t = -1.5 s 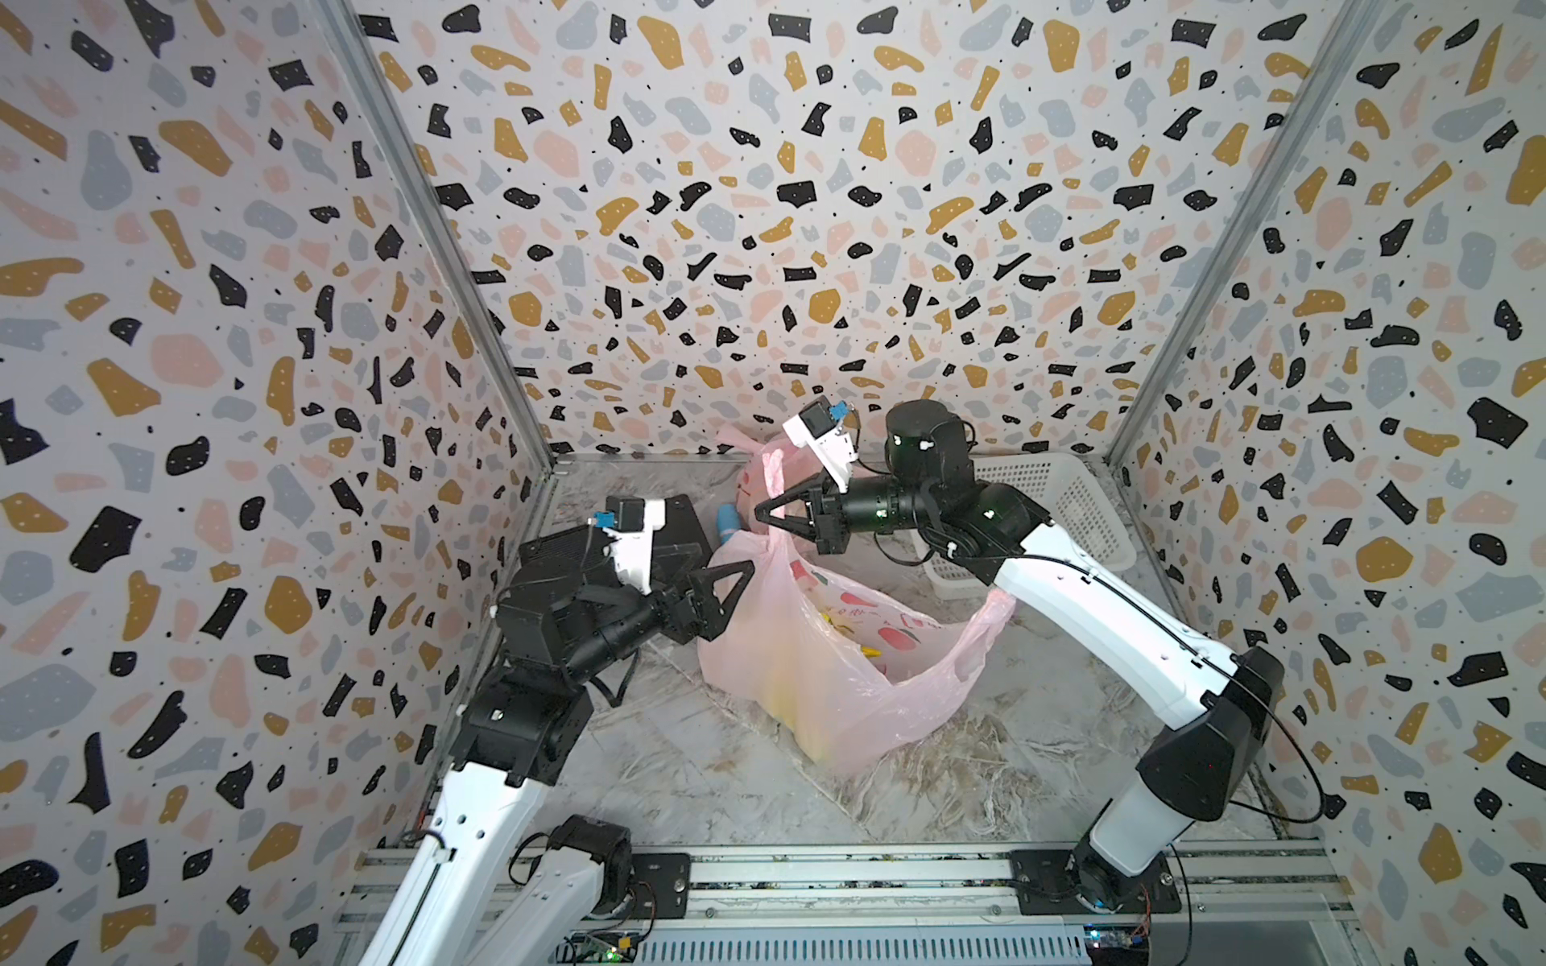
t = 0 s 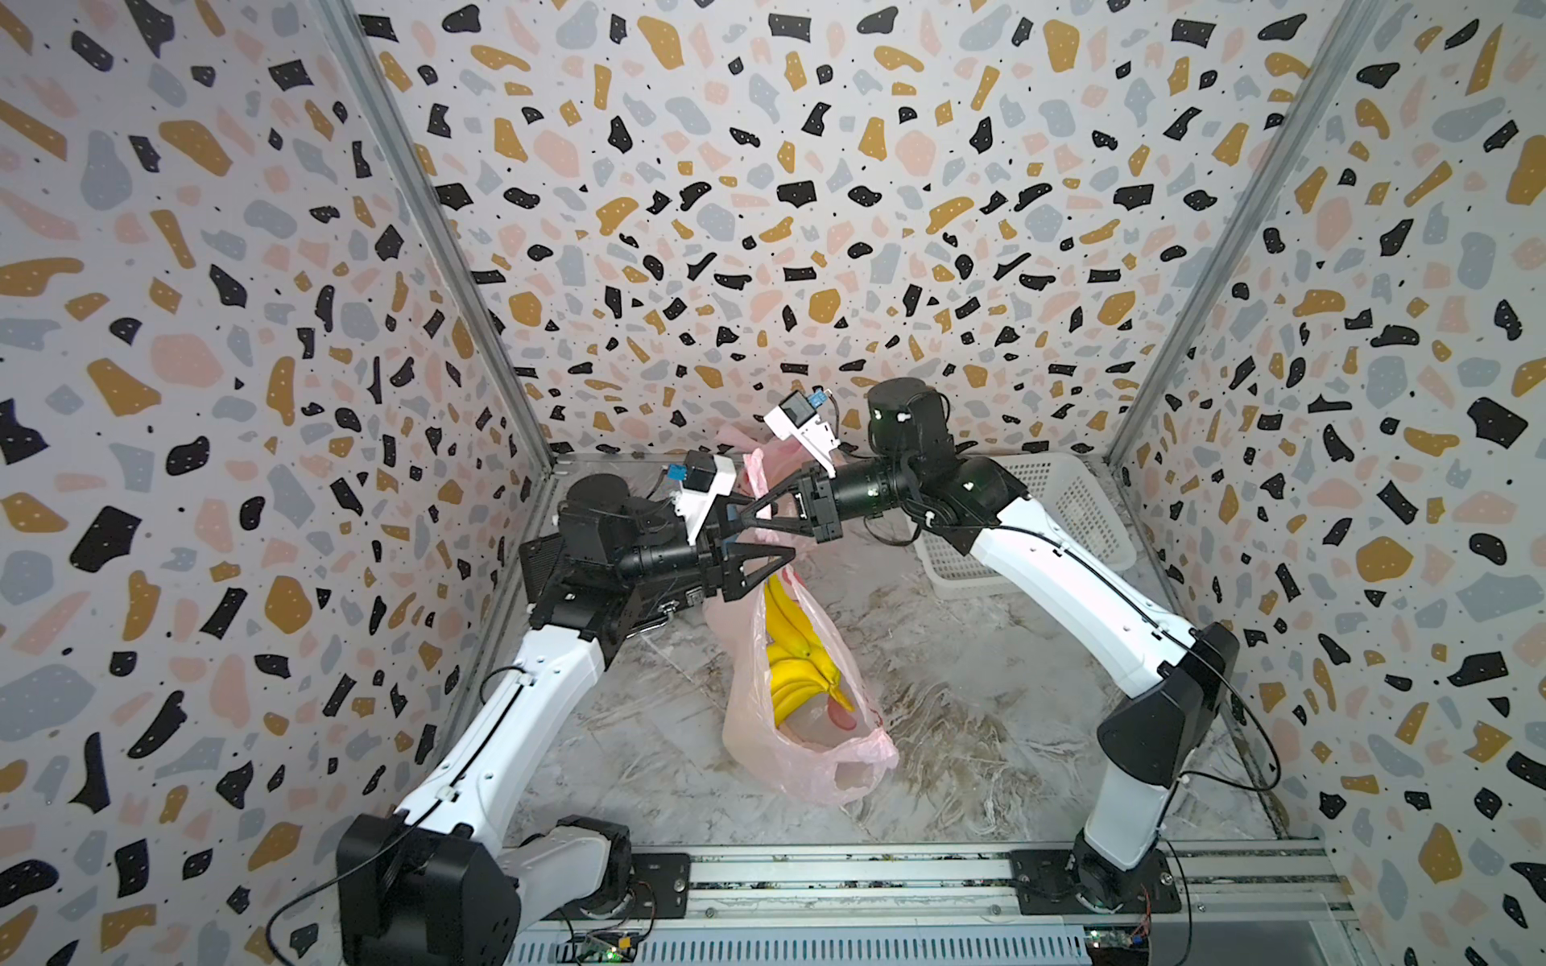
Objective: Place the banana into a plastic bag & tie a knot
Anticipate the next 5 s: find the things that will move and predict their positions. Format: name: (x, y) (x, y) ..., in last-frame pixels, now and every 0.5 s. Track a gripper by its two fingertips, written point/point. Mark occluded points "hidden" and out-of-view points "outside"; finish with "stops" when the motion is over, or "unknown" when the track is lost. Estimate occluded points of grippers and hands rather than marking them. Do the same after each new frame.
pink plastic bag: (795, 664) (771, 651) (746, 638) (731, 632) (731, 636) (736, 638) (734, 640) (733, 640) (732, 640) (761, 639) (809, 636)
yellow banana bunch: (802, 657) (777, 667) (752, 677) (736, 684) (736, 686) (742, 689) (742, 691) (742, 691) (742, 691) (771, 672) (821, 640)
robot's left gripper: (778, 510)/(794, 553) (780, 519)/(780, 520) (711, 507)/(712, 507) (681, 538)/(682, 538) (682, 541)/(683, 541) (687, 544)/(688, 544) (687, 545)/(688, 545) (688, 544)/(689, 544) (688, 544)/(689, 544) (689, 542)/(690, 542) (743, 564)/(744, 564)
robot's right gripper: (742, 517)/(742, 517) (744, 500)/(746, 497) (853, 464)/(884, 443) (883, 509)/(910, 485) (889, 513)/(929, 506) (876, 507)/(899, 482) (840, 536)/(854, 499) (816, 549)/(827, 507) (812, 548)/(827, 507) (818, 528)/(818, 527) (859, 509)/(860, 508)

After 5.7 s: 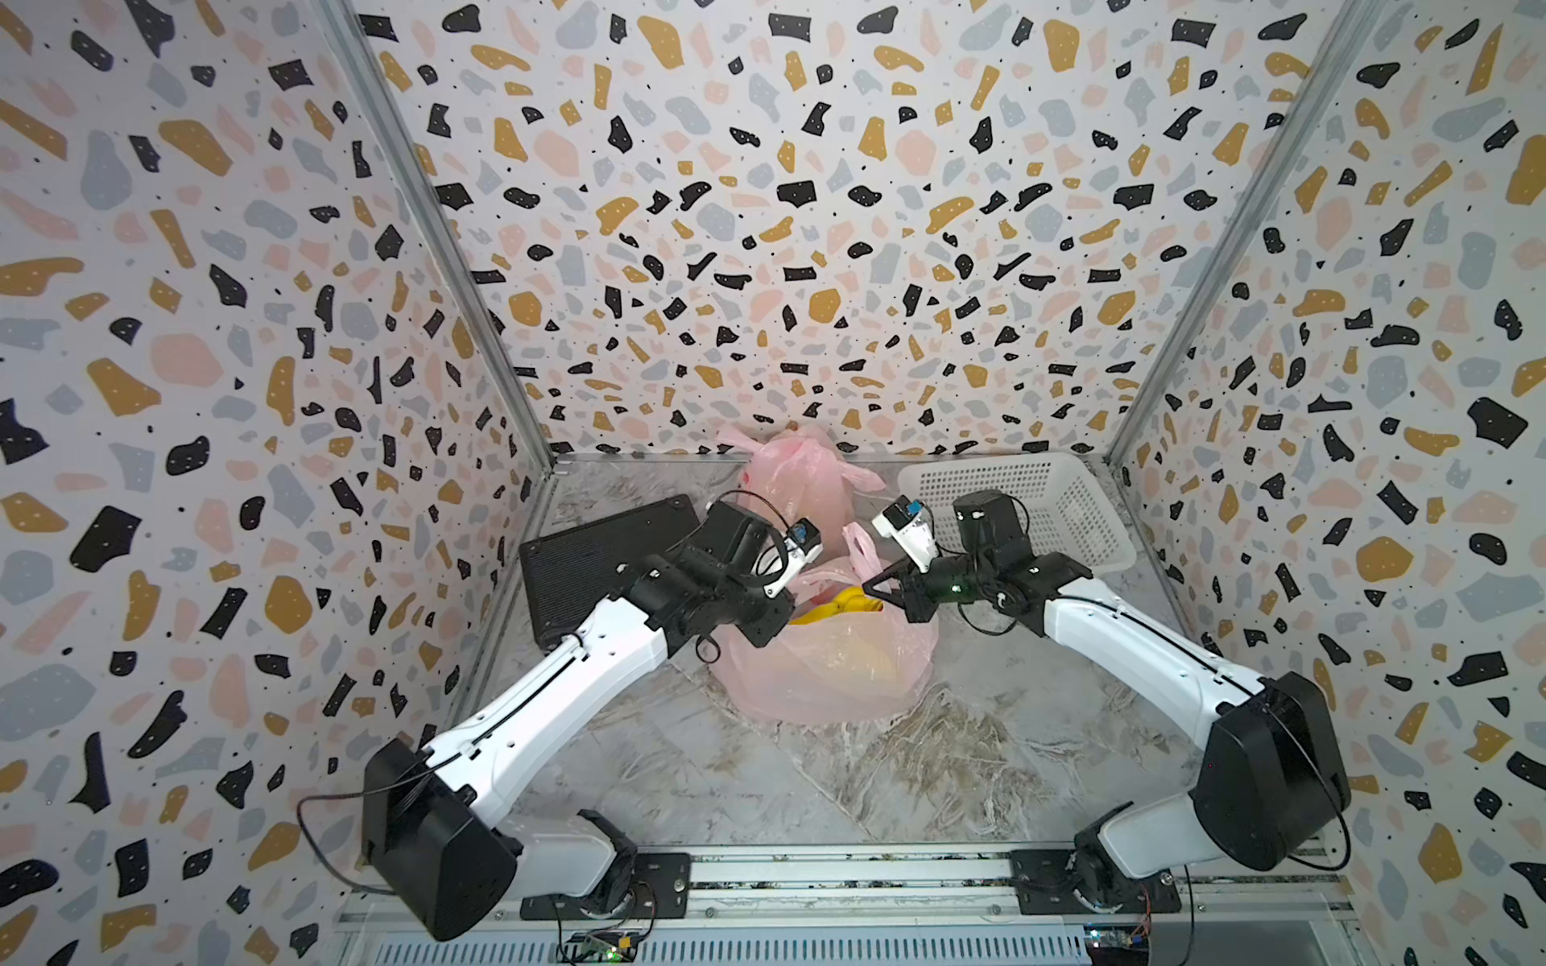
pink plastic bag: (826, 647) (826, 645) (826, 643) (826, 642) (826, 641) (827, 639) (837, 633) (847, 653) (843, 679) stops
yellow banana bunch: (841, 633) (848, 633) (848, 633) (847, 633) (846, 633) (846, 632) (855, 628) (869, 647) (860, 667) stops
robot's left gripper: (781, 596)/(790, 606) (748, 573)/(805, 610) (714, 601)/(774, 627) (724, 568)/(759, 596) (753, 584)/(769, 600) (773, 585)/(774, 586) (795, 558)/(796, 559) (811, 603)/(812, 603) (826, 628)/(827, 628) (823, 630)/(831, 646) (819, 614)/(835, 647)
robot's right gripper: (864, 588)/(865, 587) (871, 578)/(872, 578) (881, 571)/(881, 571) (879, 570)/(879, 570) (875, 560)/(876, 560) (870, 565)/(870, 565) (888, 554)/(888, 554) (881, 579)/(881, 578) (859, 638)/(859, 637) (850, 652)/(850, 652) (847, 645)/(847, 645)

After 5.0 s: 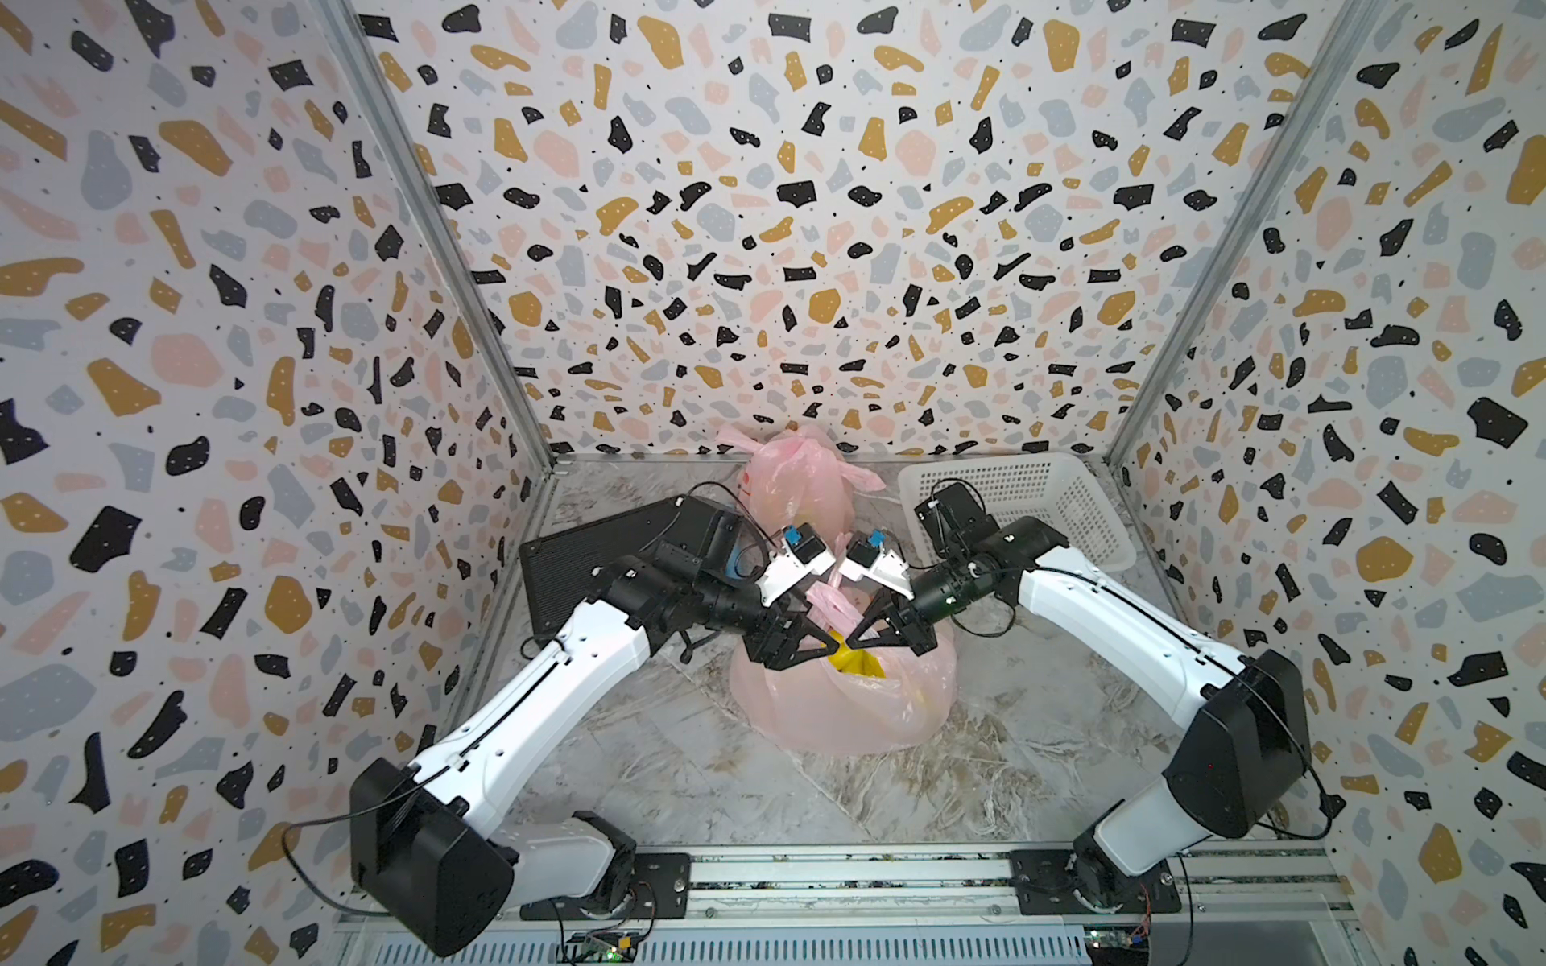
robot's left gripper: (819, 614)/(835, 647) (820, 603)/(834, 633) (827, 590)/(839, 618) (833, 591)/(843, 619) (839, 603)/(841, 608) (834, 601)/(834, 602) (825, 585)/(825, 586) (829, 590)/(829, 591) (829, 595)/(829, 596) (816, 596)/(817, 597) (809, 598)/(809, 600)
robot's right gripper: (847, 645)/(847, 645) (846, 643)/(846, 642) (846, 640)/(846, 639) (845, 639)/(845, 639) (844, 637)/(844, 636) (841, 633)/(842, 612) (866, 563)/(900, 534) (857, 508)/(877, 510) (818, 529)/(827, 527) (822, 550)/(819, 544) (815, 588)/(812, 578)

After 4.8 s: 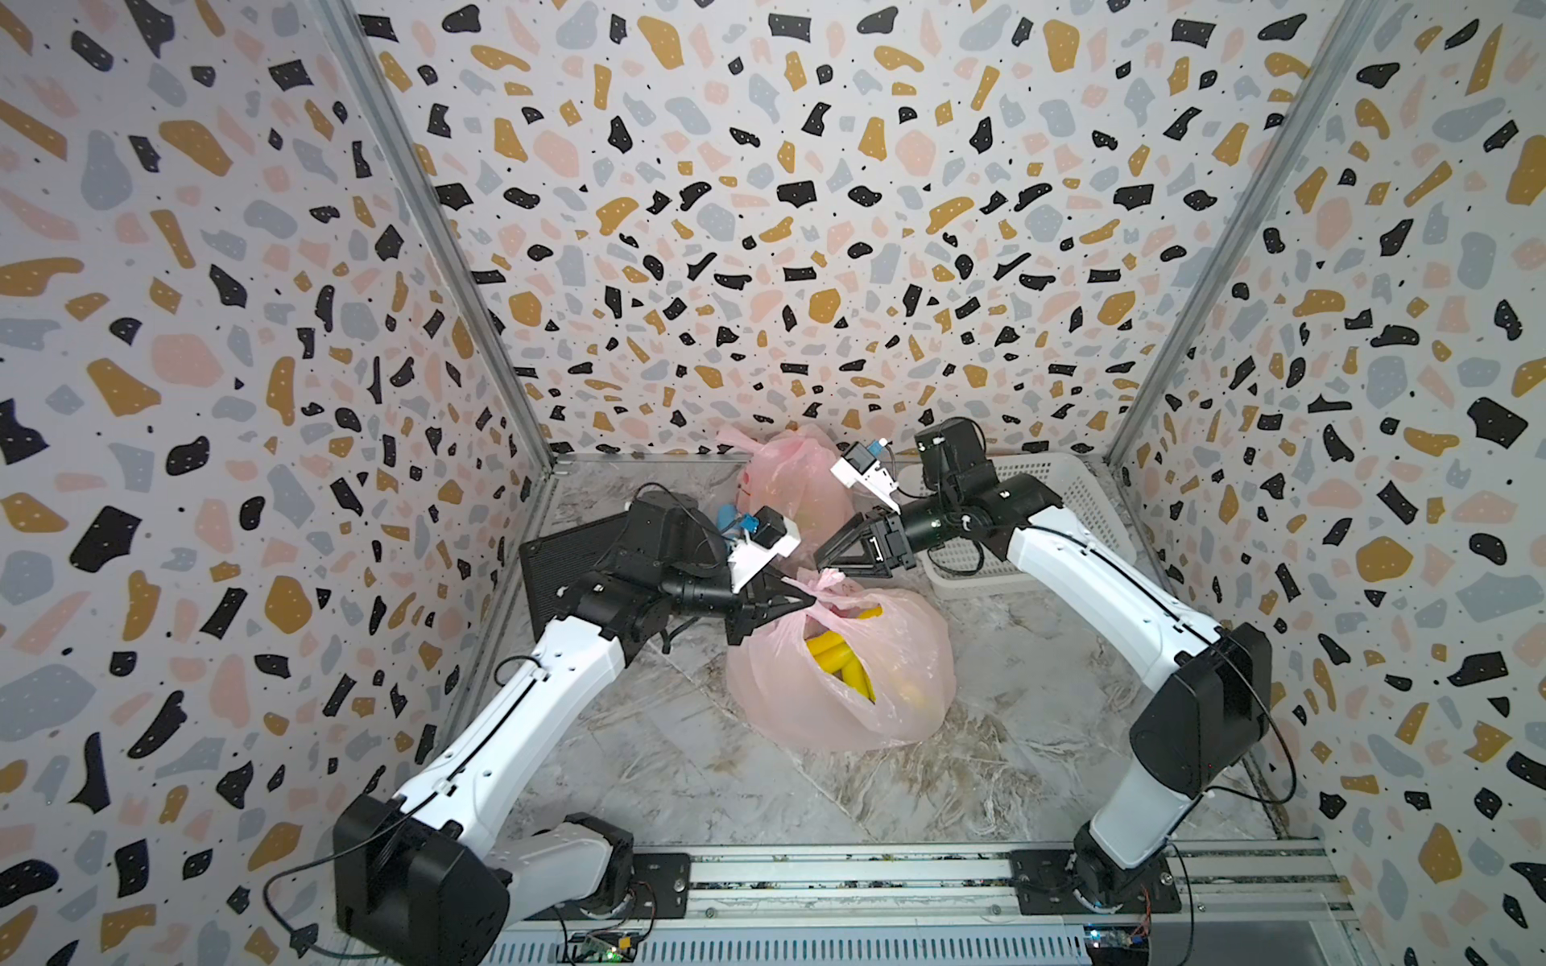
robot's left gripper: (813, 598)/(813, 599) (811, 602)/(811, 603) (816, 610)/(816, 611) (814, 613)/(814, 615) (801, 605)/(809, 636) (812, 616)/(812, 618) (809, 614)/(809, 615) (814, 611)/(814, 612) stops
robot's right gripper: (818, 571)/(814, 561) (816, 599)/(812, 587) (813, 613)/(810, 597) (815, 622)/(815, 621) (815, 623)/(815, 622) (814, 622)/(814, 622) (817, 614)/(819, 586) (813, 611)/(812, 590) (845, 624)/(856, 601) (823, 650)/(835, 624) (817, 633)/(825, 617)

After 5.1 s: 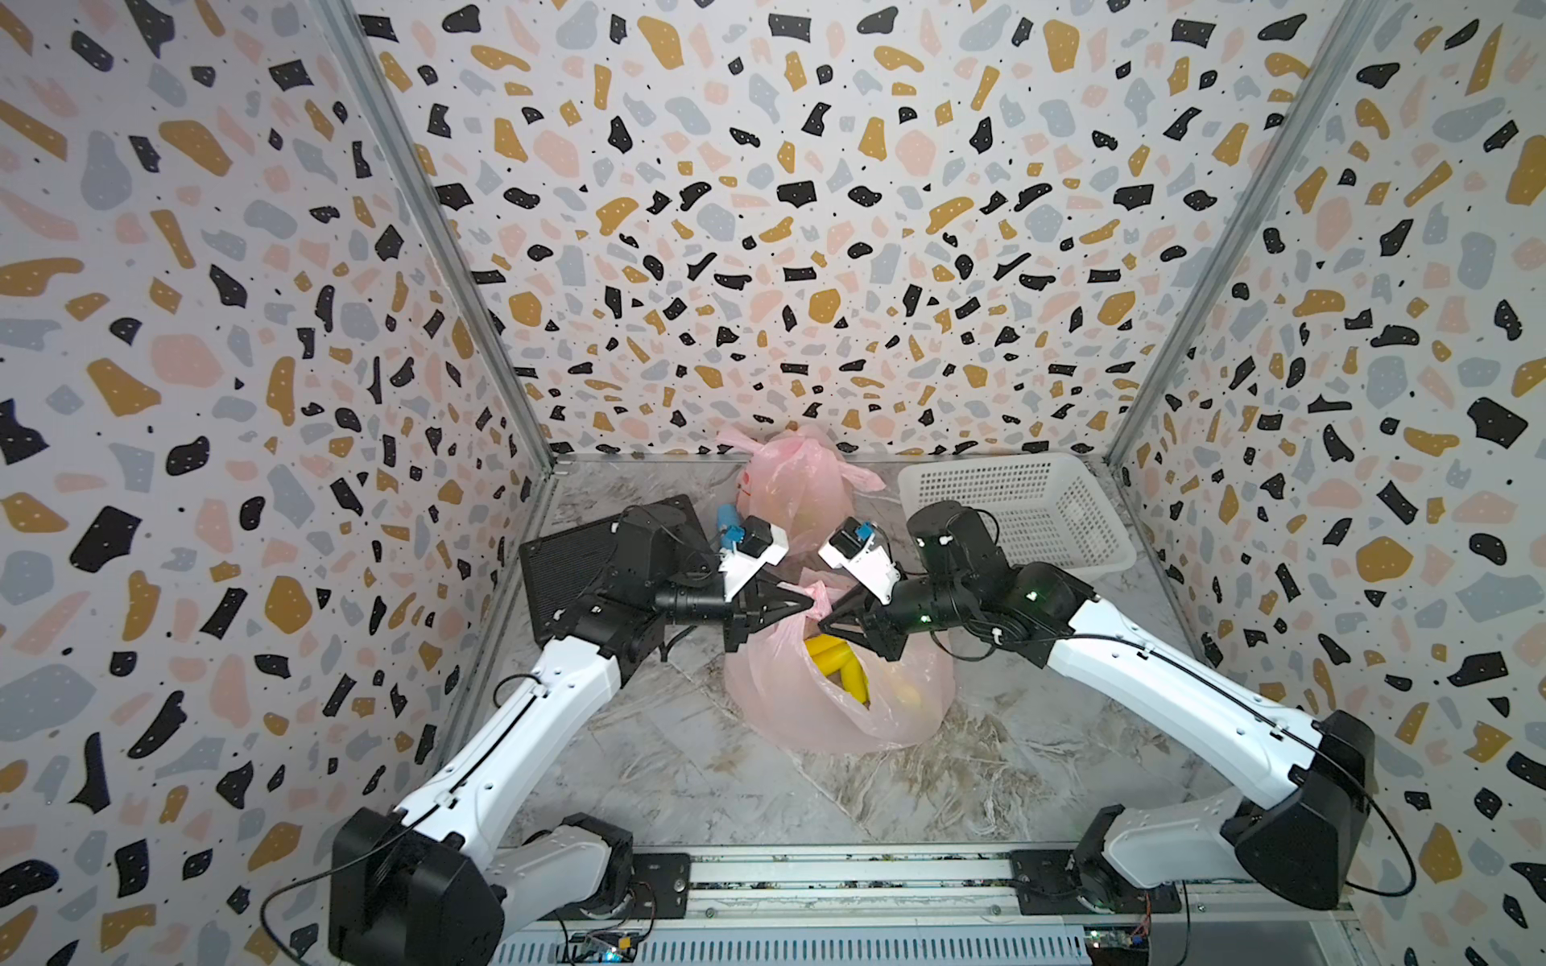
robot's right gripper: (818, 627)/(823, 618) (821, 620)/(822, 620) (826, 629)/(827, 628) (822, 655)/(823, 655) (820, 656)/(821, 655) (821, 655)/(821, 655) (817, 660)/(818, 659) (814, 663)/(815, 663) (816, 664)/(816, 663) (854, 606)/(883, 565) (835, 622)/(839, 573)

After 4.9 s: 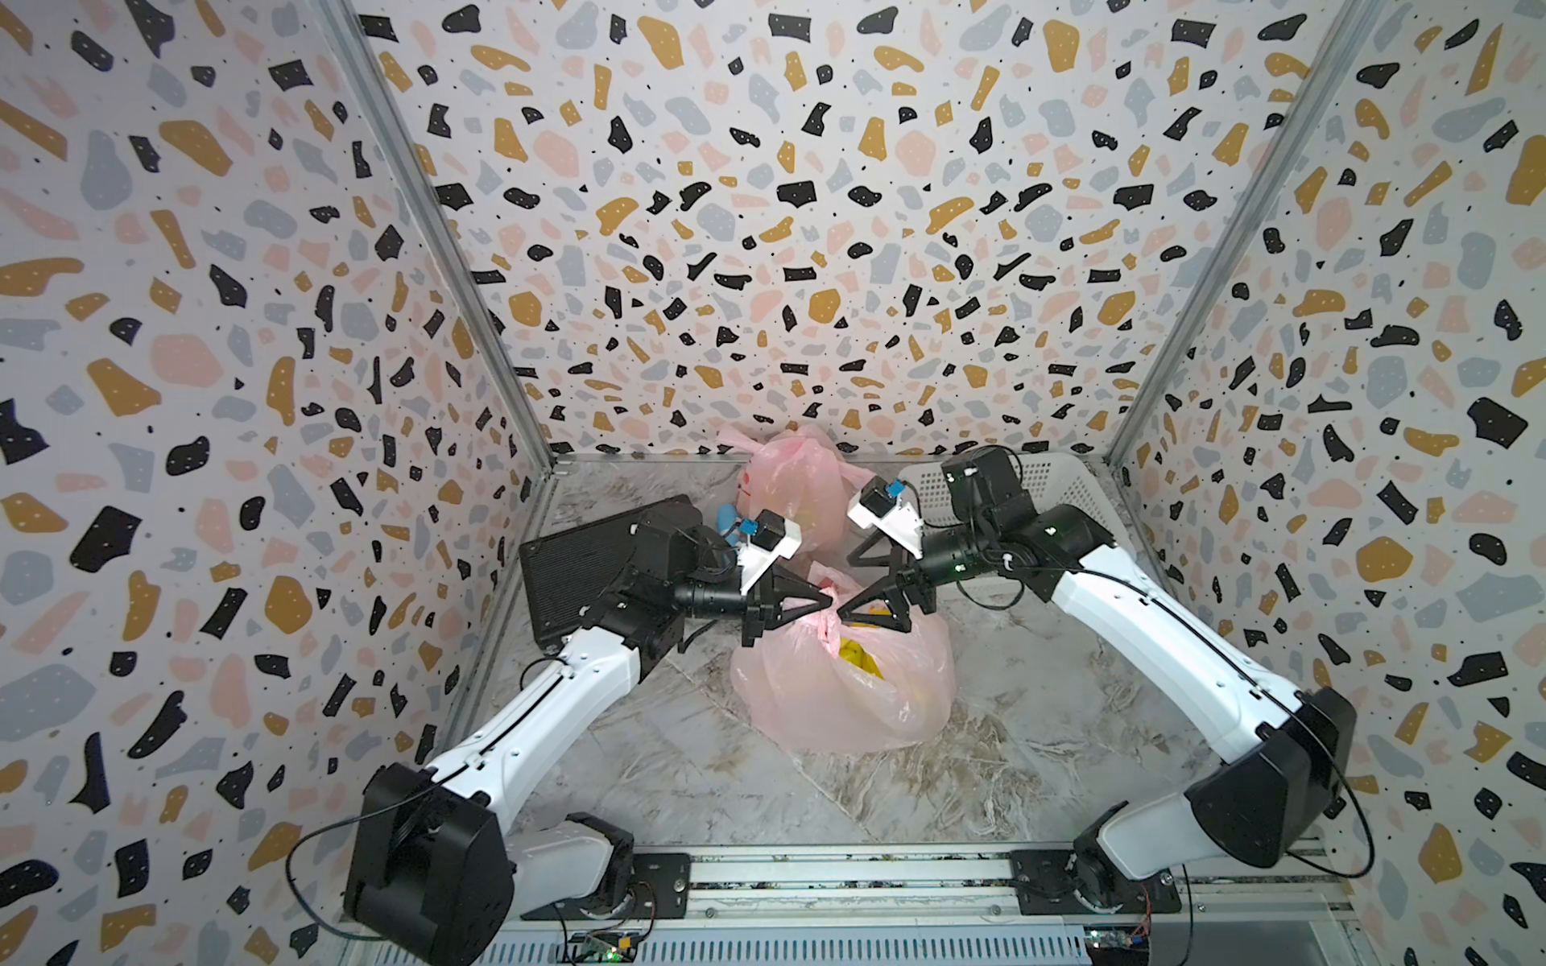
robot's left gripper: (831, 600)/(831, 601) (831, 603)/(831, 604) (830, 608)/(830, 609) (826, 596)/(828, 621) (765, 598)/(795, 632) (777, 603)/(809, 635) (798, 619)/(799, 619) (786, 617)/(809, 639) (757, 509)/(792, 523) (814, 566)/(833, 576) (811, 581)/(829, 591)
robot's right gripper: (839, 613)/(848, 563) (820, 644)/(817, 601) (816, 638)/(816, 611) (816, 631)/(816, 631) (822, 606)/(822, 605) (822, 607)/(822, 607) (832, 599)/(832, 599) (826, 582)/(826, 582) (824, 577)/(824, 577) (829, 559)/(830, 559) (820, 538)/(820, 538)

